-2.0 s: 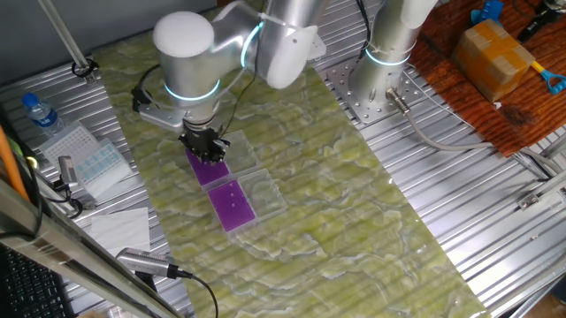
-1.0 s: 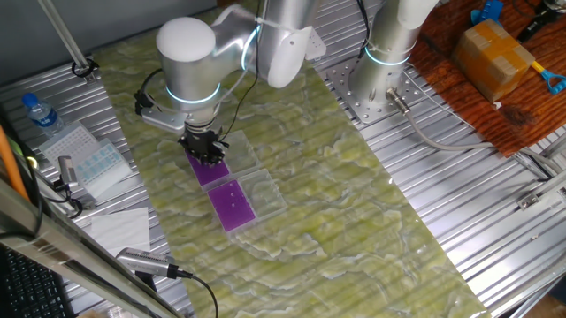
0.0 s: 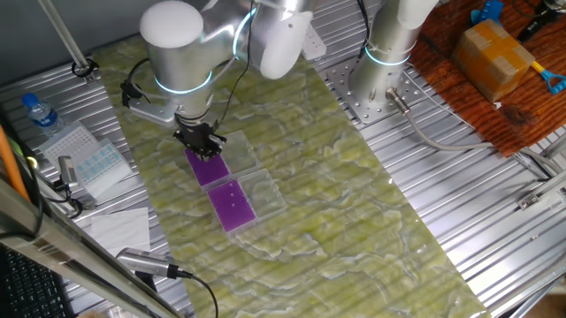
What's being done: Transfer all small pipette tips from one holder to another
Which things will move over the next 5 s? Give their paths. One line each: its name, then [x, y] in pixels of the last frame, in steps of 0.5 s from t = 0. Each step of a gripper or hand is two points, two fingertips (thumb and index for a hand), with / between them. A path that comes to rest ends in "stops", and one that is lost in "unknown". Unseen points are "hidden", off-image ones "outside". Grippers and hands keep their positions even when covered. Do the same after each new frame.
small clear pipette tip: [205, 159] [220, 181] [234, 203] [240, 212] stops
gripper: [206, 159]/[205, 159] [219, 179]/[218, 178] [236, 206]/[235, 205] [239, 208]/[238, 207] [240, 210]/[239, 209] [241, 210]/[241, 209] [242, 210]/[242, 209] [242, 211]/[242, 210] [242, 211]/[240, 209] [232, 189]/[220, 182] [213, 162]/[206, 159]

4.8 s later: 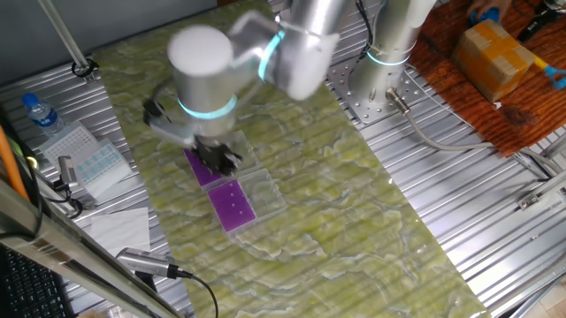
small clear pipette tip: hidden hidden [207, 154] [207, 154] [207, 154] [204, 150] [208, 158] [217, 181] [227, 203] [231, 214] [230, 216]
blue and yellow toy shovel: [520, 47] [540, 51] [547, 53] hidden hidden hidden hidden hidden hidden hidden hidden
human hand: [500, 19]/[479, 17] [561, 25]/[542, 21] outside outside outside outside outside outside outside outside outside
gripper: [218, 168]/[211, 165] [212, 158]/[205, 156] [212, 153]/[205, 151] [212, 155]/[205, 153] [212, 154]/[206, 153] [207, 150]/[206, 150] [208, 156]/[207, 156] [220, 185]/[219, 185] [231, 206]/[230, 206] [232, 212]/[232, 212] [231, 216]/[231, 215]

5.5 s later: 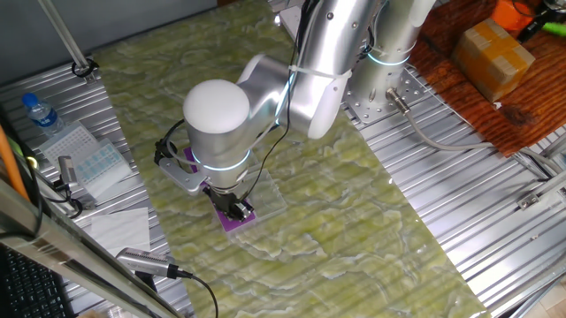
orange and green toy shovel: [537, 22] [529, 30] [522, 39] [522, 39] [522, 39] [522, 39] [522, 39] [522, 39] [513, 34] stops
gripper: [231, 216]/[230, 216] [232, 216]/[231, 215] [232, 216]/[231, 216] [232, 216]/[231, 216] [233, 213]/[223, 207] [221, 181]/[207, 176] [208, 161]/[194, 157] [204, 158]/[189, 155] stops

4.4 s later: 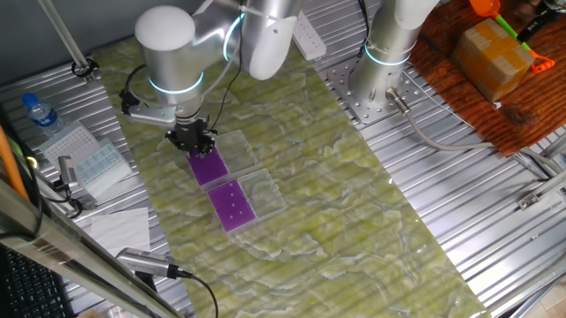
small clear pipette tip: [197, 156] [197, 156] [197, 156] [198, 156] [198, 156] [198, 154] [198, 152] [203, 163] [212, 182] [216, 187] [218, 190]
gripper: [201, 156]/[193, 155] [203, 157]/[189, 155] [201, 157]/[192, 156] [201, 157]/[194, 156] [202, 157]/[195, 156] [199, 156]/[198, 156] [201, 150]/[200, 150] [207, 162]/[206, 162] [213, 180]/[212, 180] [217, 188]/[217, 187] [221, 188]/[220, 188]

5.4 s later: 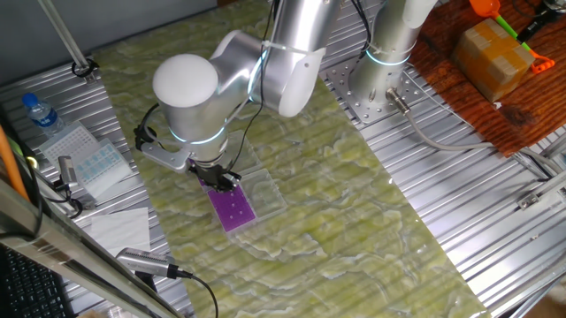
small clear pipette tip: hidden hidden hidden hidden [201, 147] [201, 147] [201, 147] [201, 148] [202, 149] [208, 162] [217, 184]
gripper: [221, 190]/[220, 190] [221, 190]/[220, 190] [222, 190]/[216, 187] [217, 170]/[205, 167] [208, 146]/[201, 144] [207, 145]/[200, 144] [206, 146]/[199, 145] [203, 147]/[201, 147] [204, 147]/[203, 147] [211, 161]/[210, 160] [218, 182]/[217, 181]

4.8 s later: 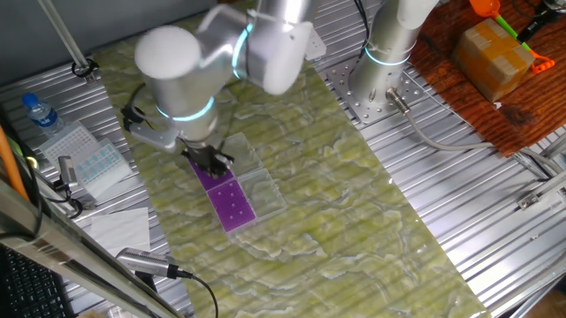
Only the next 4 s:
small clear pipette tip: [215, 178] [219, 193] [221, 198] stops
gripper: [215, 175]/[214, 174] [220, 192]/[220, 191] [223, 196]/[222, 196] [223, 198]/[222, 198] [224, 199]/[223, 198] [224, 200]/[223, 199] [224, 200]/[223, 199] [229, 201]/[219, 196] [235, 194]/[225, 188]

